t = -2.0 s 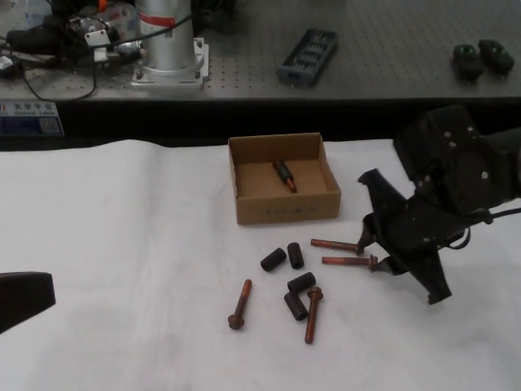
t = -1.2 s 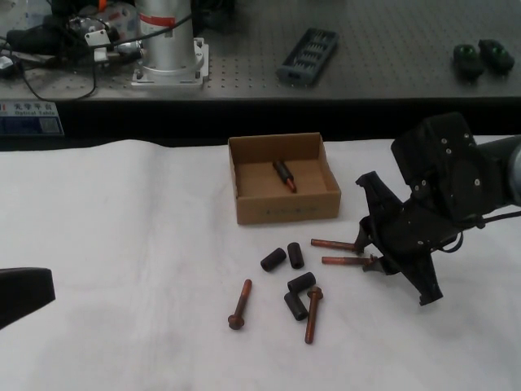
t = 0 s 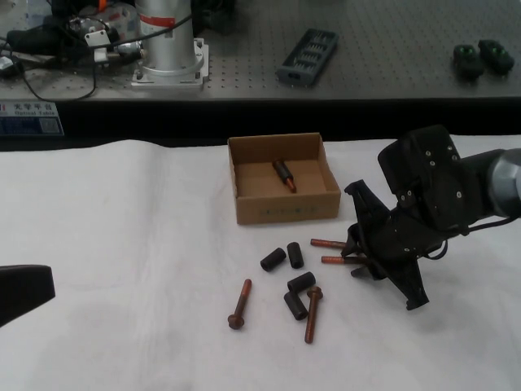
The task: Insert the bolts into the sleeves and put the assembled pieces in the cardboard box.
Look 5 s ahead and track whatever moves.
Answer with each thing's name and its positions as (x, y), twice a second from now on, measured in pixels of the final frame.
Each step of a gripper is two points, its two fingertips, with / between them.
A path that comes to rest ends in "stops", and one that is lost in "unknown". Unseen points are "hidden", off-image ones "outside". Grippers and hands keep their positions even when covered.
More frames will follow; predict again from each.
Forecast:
copper bolt: (350, 261) (349, 260) (349, 260) (350, 263) (350, 262) (370, 258) (403, 252) (463, 246) (476, 249) stops
left gripper: (53, 283)/(50, 279) (53, 276)/(50, 273) (52, 267)/(50, 264) (52, 265)/(49, 262) (51, 267)/(48, 264) (80, 292)/(77, 288) (129, 330)/(126, 326) (192, 279)/(188, 273) (258, 263)/(249, 250) (283, 262)/(266, 247) (289, 261)/(269, 245)
right gripper: (342, 254)/(352, 274) (342, 252)/(350, 271) (344, 250)/(349, 270) (346, 257)/(349, 270) (347, 257)/(352, 267) (367, 249)/(371, 257) (399, 237)/(400, 244) (455, 235)/(453, 241) (468, 239)/(465, 245) stops

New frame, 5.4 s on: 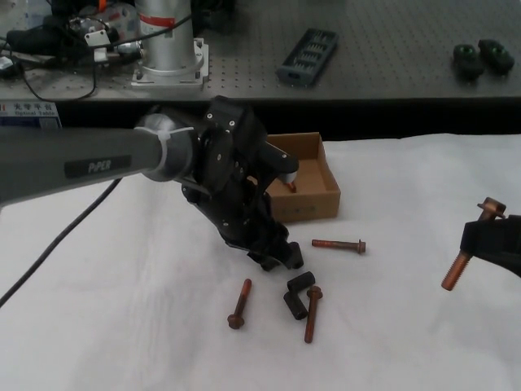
copper bolt: (475, 243) (475, 243) (474, 243) (471, 235) (441, 193) (360, 154) (310, 131) (291, 134) (291, 130) (292, 130) (285, 154)
black sleeve: (273, 259) (274, 261) (272, 261) (268, 261) (254, 251) (243, 226) (246, 223) (250, 221) (252, 199) (248, 194) (254, 200)
left gripper: (291, 261)/(271, 244) (290, 271)/(269, 253) (287, 273)/(267, 255) (281, 272)/(262, 254) (255, 268)/(245, 251) (251, 247)/(241, 232) (254, 245)/(245, 230) (258, 244)/(249, 228) (260, 223)/(250, 207) (256, 218)/(247, 201) (262, 224)/(252, 208)
right gripper: (466, 232)/(463, 239) (466, 232)/(463, 239) (466, 232)/(463, 239) (463, 225)/(460, 232) (435, 184)/(432, 191) (357, 143)/(353, 151) (309, 118)/(305, 126) (290, 120)/(285, 128) (291, 116)/(287, 123) (292, 115)/(287, 122) (285, 143)/(280, 151)

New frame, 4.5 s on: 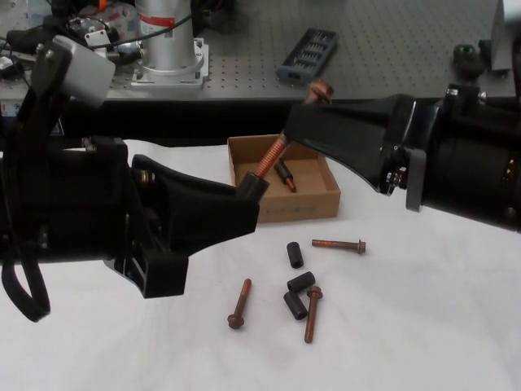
copper bolt: (292, 130) (285, 154) (273, 179) (260, 203) (246, 214) (248, 202) (265, 183) (269, 151) (261, 180) (256, 188) (252, 187)
black sleeve: (248, 194) (254, 200) (256, 203) (256, 203) (252, 199) (253, 191) (268, 177) (272, 146) (264, 175) (259, 184) (254, 182)
left gripper: (256, 218)/(247, 201) (262, 224)/(252, 208) (264, 226)/(254, 209) (266, 225)/(255, 208) (262, 220)/(251, 204) (262, 212)/(252, 197) (274, 192)/(262, 180) (278, 153)/(265, 144) (272, 180)/(255, 168) (279, 173)/(243, 158) (254, 167)/(220, 152)
right gripper: (292, 115)/(287, 122) (285, 143)/(280, 151) (274, 162)/(269, 171) (260, 174)/(255, 184) (257, 183)/(253, 194) (331, 221)/(321, 236) (431, 274)/(409, 292) outside outside outside outside

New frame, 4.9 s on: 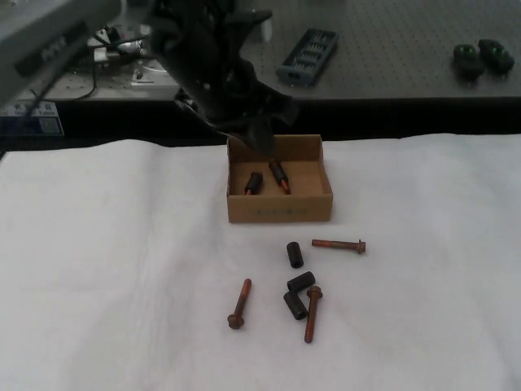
left gripper: (269, 150)/(234, 134) (194, 238)/(168, 221) (119, 326)/(102, 307) (95, 368)/(90, 355) (92, 372)/(90, 362) (94, 375)/(91, 364) (94, 375)/(91, 364) (96, 371)/(93, 361) stops
right gripper: outside outside outside outside (374, 293)/(374, 305) (307, 245)/(333, 273) (307, 213)/(317, 245) (329, 225)/(335, 258) (337, 231)/(342, 262) (336, 232)/(339, 259) (334, 231)/(336, 253)

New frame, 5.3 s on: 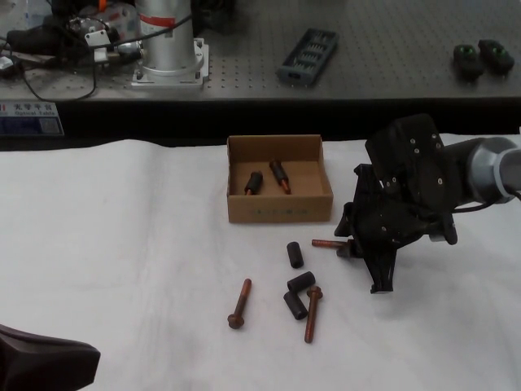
copper bolt: (339, 245) (342, 238) (351, 220) (382, 169) hidden hidden hidden (518, 310) (517, 310) (516, 301) (516, 292)
left gripper: (97, 369)/(94, 359) (93, 365)/(89, 354) (100, 357)/(94, 343) (154, 324)/(141, 307) (224, 277)/(201, 268) (294, 229)/(261, 229) (312, 230)/(272, 234) (316, 242)/(271, 249) (315, 252)/(272, 259) (309, 255)/(278, 261) (306, 253)/(282, 257)
right gripper: (335, 234)/(337, 253) (338, 231)/(342, 245) (347, 215)/(352, 224) (376, 160)/(381, 169) outside outside outside outside outside outside outside

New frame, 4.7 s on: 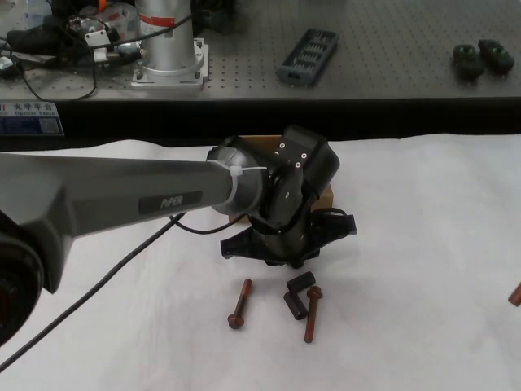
copper bolt: (516, 295) (515, 289) (512, 275) (498, 224) (417, 204) (375, 197) (373, 195) (369, 194) (364, 195) (361, 195) (353, 209)
black sleeve: (295, 255) (294, 252) (297, 255) (317, 281) (326, 298) (329, 295) (328, 281) (328, 270) (327, 268) (325, 259) (328, 253)
black sleeve: (301, 282) (297, 295) (293, 305) hidden hidden hidden hidden (293, 305) stops
black sleeve: (296, 305) (288, 313) (282, 319) (282, 319) hidden hidden hidden (282, 319) stops
left gripper: (307, 255)/(281, 260) (305, 252)/(282, 254) (308, 256)/(289, 255) (330, 287)/(318, 279) (338, 306)/(328, 292) (340, 304)/(331, 288) (340, 290)/(331, 275) (340, 279)/(331, 264) (340, 276)/(331, 261) (338, 264)/(329, 250) (340, 260)/(331, 244)
right gripper: outside outside outside (498, 199)/(494, 208) (415, 191)/(411, 200) (372, 185)/(368, 195) (369, 183)/(365, 193) (365, 181)/(361, 191) (361, 182)/(357, 191) (360, 182)/(355, 191) (353, 196)/(348, 206)

